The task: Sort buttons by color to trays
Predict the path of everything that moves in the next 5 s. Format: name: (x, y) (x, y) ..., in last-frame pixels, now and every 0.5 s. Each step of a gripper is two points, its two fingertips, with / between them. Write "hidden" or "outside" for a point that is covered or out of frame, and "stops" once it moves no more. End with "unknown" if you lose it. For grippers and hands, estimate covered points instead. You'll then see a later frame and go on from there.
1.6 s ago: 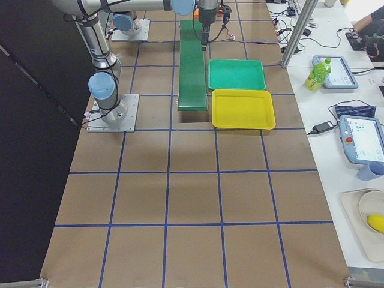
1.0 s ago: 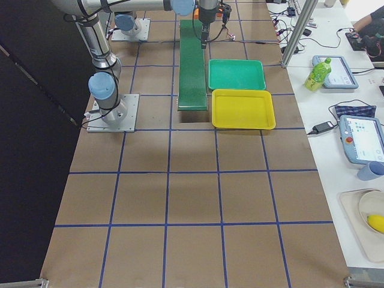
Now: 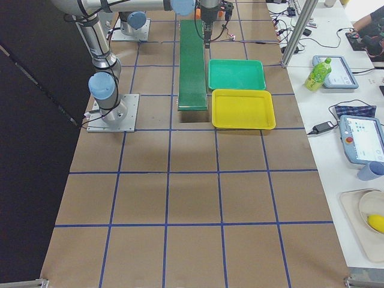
orange cylinder: (197, 13) (197, 13) (197, 13) (197, 13) (197, 13) (197, 13) hidden hidden (190, 18) (190, 22) (190, 27)
robot's left gripper: (200, 3)/(199, 8) (199, 11)/(198, 16) (199, 12)/(198, 17) (199, 11)/(198, 17) (198, 13)/(197, 18) (198, 15)/(197, 20) (197, 11)/(196, 16) (193, 7)/(194, 12) (189, 17)/(190, 23) (188, 23)/(189, 30) (191, 23)/(192, 30)

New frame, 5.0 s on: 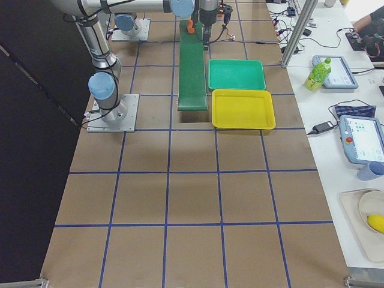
robot's left gripper: (191, 22)/(193, 29) (198, 12)/(199, 19) (201, 4)/(201, 10) (206, 5)/(202, 10) (209, 7)/(203, 11) (211, 8)/(203, 12) (209, 9)/(201, 12) stops
robot's right gripper: (208, 38)/(206, 50) (206, 40)/(205, 52) (203, 45)/(202, 56) (198, 64)/(196, 76) (190, 80)/(188, 92) (188, 82)/(186, 93) (187, 82)/(186, 93) (186, 81)/(189, 92) (190, 82)/(203, 88) (191, 81)/(207, 82) (191, 83)/(206, 84)

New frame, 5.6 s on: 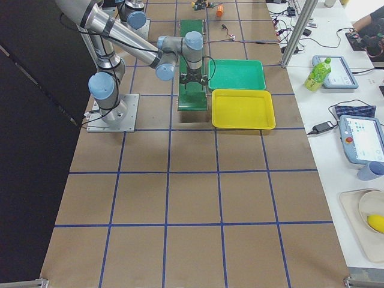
yellow push button with black body: (203, 7) (198, 14) (194, 21) (194, 24) (193, 26) hidden hidden hidden hidden hidden hidden
robot's left gripper: (203, 7)/(199, 11) (196, 12)/(196, 17) (191, 21)/(193, 27) (189, 27)/(192, 33) (194, 22)/(196, 29) (212, 10)/(214, 16) (223, 6)/(223, 12) (222, 7)/(221, 12) (221, 7)/(219, 13) (220, 8)/(218, 14) (219, 10)/(218, 16)

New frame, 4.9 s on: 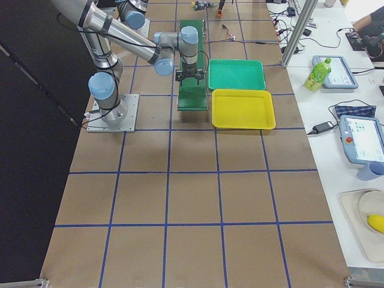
orange cylinder: hidden hidden hidden hidden (192, 75) (192, 76) (192, 77) (192, 79) (192, 81) (192, 83) (192, 85)
orange cylinder: (220, 11) (211, 9) (202, 7) (195, 17) (190, 24) (190, 26) (190, 28) (191, 29) hidden hidden hidden
robot's left gripper: (219, 10)/(218, 16) (215, 8)/(214, 13) (201, 8)/(201, 13) (189, 18)/(190, 24) (189, 26)/(190, 33) (192, 21)/(193, 28) (199, 5)/(201, 11) outside/(205, 4) (209, 2)/(207, 7) (208, 5)/(207, 10) (208, 6)/(207, 8)

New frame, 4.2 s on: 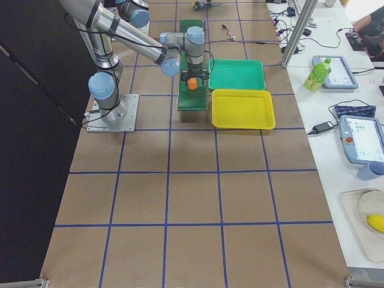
orange cylinder: (192, 82) (192, 84) (192, 86) (191, 88) (191, 90) (191, 92) (191, 95) (192, 97) (192, 99) (192, 102) (192, 105)
green push button with black body: (209, 5) (209, 3) (209, 1) (205, 6) (198, 17) (194, 23) hidden hidden hidden hidden hidden
robot's left gripper: (209, 3)/(207, 8) (208, 7)/(207, 10) (209, 3)/(208, 6) (205, 7)/(205, 9) (196, 19)/(196, 21) (191, 29)/(191, 32) (191, 26)/(191, 31) (197, 11)/(199, 18) (197, 0)/(199, 6) outside/(198, 4) (198, 3)/(199, 9)

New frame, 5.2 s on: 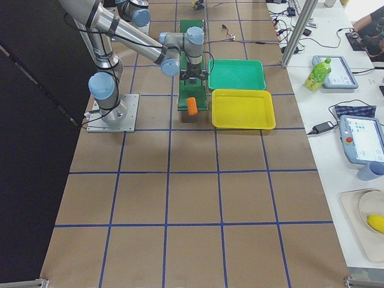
orange cylinder: (192, 106) (194, 120) (195, 133) (193, 139) (190, 142) stops
yellow push button with black body: (193, 79) (192, 80) (192, 81) (193, 82) (194, 83) (202, 90) (212, 97) (222, 104) stops
small dark push button: (199, 7) (199, 7) (199, 7) (199, 7) (199, 7) (197, 12) (194, 16) (192, 21) (191, 28) hidden hidden
robot's left gripper: (199, 5)/(200, 10) (198, 7)/(199, 12) (199, 7)/(199, 12) (199, 7)/(199, 12) (198, 9)/(199, 13) (200, 8)/(200, 11) (199, 6)/(199, 9) (193, 21)/(192, 23) (191, 29)/(190, 32) (199, 18)/(198, 25) (200, 4)/(201, 11)
robot's right gripper: (185, 85)/(201, 85) (185, 85)/(201, 85) (185, 85)/(201, 85) (186, 86)/(199, 86) (190, 87)/(197, 87) (201, 86)/(208, 85) (215, 96)/(222, 97) (213, 96)/(227, 97) (207, 89)/(223, 90) (190, 81)/(206, 81) (188, 82)/(203, 82)

